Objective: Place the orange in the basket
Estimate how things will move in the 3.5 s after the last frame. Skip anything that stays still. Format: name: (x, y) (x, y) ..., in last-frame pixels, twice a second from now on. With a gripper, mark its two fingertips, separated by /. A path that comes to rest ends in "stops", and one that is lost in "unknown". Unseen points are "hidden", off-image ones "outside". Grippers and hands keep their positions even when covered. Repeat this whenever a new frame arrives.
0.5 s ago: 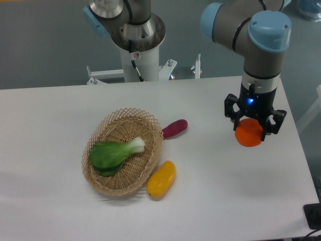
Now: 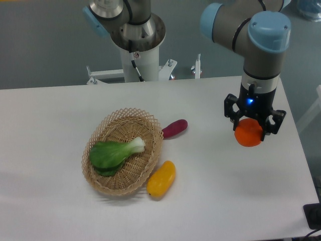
orange: (249, 133) (217, 145) (185, 157) (142, 164) (120, 174) (115, 174) (117, 179) (116, 178)
gripper: (260, 138)/(238, 130) (256, 140)/(234, 132) (224, 161)/(200, 158) (161, 165)/(138, 161) (132, 177)/(112, 171) (127, 177)/(107, 170) (129, 178)/(103, 169) (129, 179)/(102, 170)

